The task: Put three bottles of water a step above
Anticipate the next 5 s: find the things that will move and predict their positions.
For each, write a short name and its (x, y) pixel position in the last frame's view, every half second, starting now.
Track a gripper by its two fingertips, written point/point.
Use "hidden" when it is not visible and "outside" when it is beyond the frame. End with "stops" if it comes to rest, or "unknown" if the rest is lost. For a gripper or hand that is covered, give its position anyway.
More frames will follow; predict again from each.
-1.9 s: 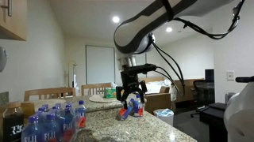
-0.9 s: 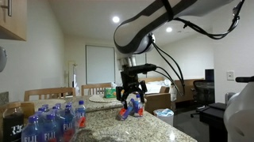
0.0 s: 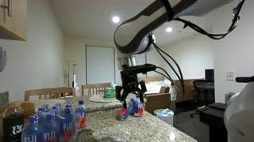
gripper: (142, 102)/(126, 108) (139, 101)/(123, 106) (135, 97)/(119, 102) (135, 91)/(120, 93) (135, 92)/(121, 94) (133, 91)/(119, 91) (129, 85)/(117, 84) (138, 82)/(126, 82) (138, 84)/(128, 84) (137, 86)/(127, 85) (137, 92)/(128, 93)

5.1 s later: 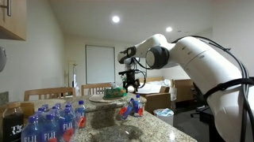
gripper: (137, 92)/(128, 93) (136, 94)/(128, 95) (129, 100)/(121, 100) (128, 100)/(120, 99) (131, 99)/(123, 100) (141, 97)/(133, 99) (139, 96)/(132, 97) stops

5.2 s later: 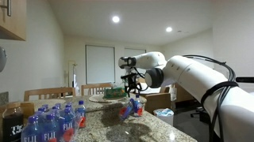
Fiji water bottle: (126, 110) (124, 113) (123, 114) (123, 115) (123, 115) (123, 116) (122, 116) (121, 116) (120, 117) (120, 117) (122, 117)
gripper: (139, 96)/(130, 98) (131, 101)/(122, 102) (128, 104)/(119, 106) (129, 104)/(120, 105) (132, 103)/(123, 105) (132, 103)/(123, 106) (125, 104)/(115, 108) (118, 113)/(107, 117) (117, 117)/(105, 120) (114, 118)/(102, 119) (122, 116)/(111, 116)

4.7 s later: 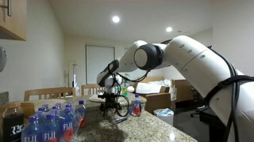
Fiji water bottle: (120, 117) (124, 117) (129, 118) (131, 118) (131, 118) (130, 118) (130, 118) (130, 118) (130, 118) (130, 117) (127, 113)
gripper: (116, 117)/(105, 117) (129, 116)/(117, 116) (136, 118)/(124, 118) (138, 118)/(126, 118) (137, 119)/(126, 118) (137, 114)/(127, 112) (137, 115)/(127, 115) (138, 116)/(131, 116) (137, 116)/(131, 117) (137, 115)/(131, 116) (135, 110)/(129, 111)

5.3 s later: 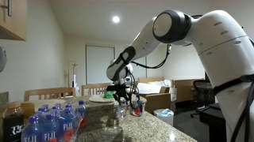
Fiji water bottle: (122, 109) (111, 105) (109, 104) (105, 91) (104, 79) (110, 76) (113, 79) (114, 84) (112, 87) (110, 90) (109, 90)
gripper: (127, 105)/(121, 105) (116, 99)/(111, 97) (116, 99)/(111, 98) (113, 85)/(109, 84) (109, 69)/(104, 67) (115, 68)/(111, 66) (119, 73)/(116, 70) (117, 74)/(113, 72) (111, 82)/(107, 81) (111, 85)/(107, 84) (113, 84)/(108, 82)

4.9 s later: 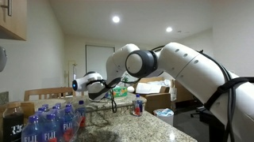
gripper: (113, 84)/(108, 83) (114, 83)/(107, 81) (110, 81)/(102, 79) (112, 81)/(103, 79) (124, 87)/(114, 86) (130, 91)/(121, 90) (129, 90)/(119, 89) (130, 90)/(122, 87) (134, 99)/(126, 96) (130, 98)/(121, 94) (129, 97)/(120, 94)

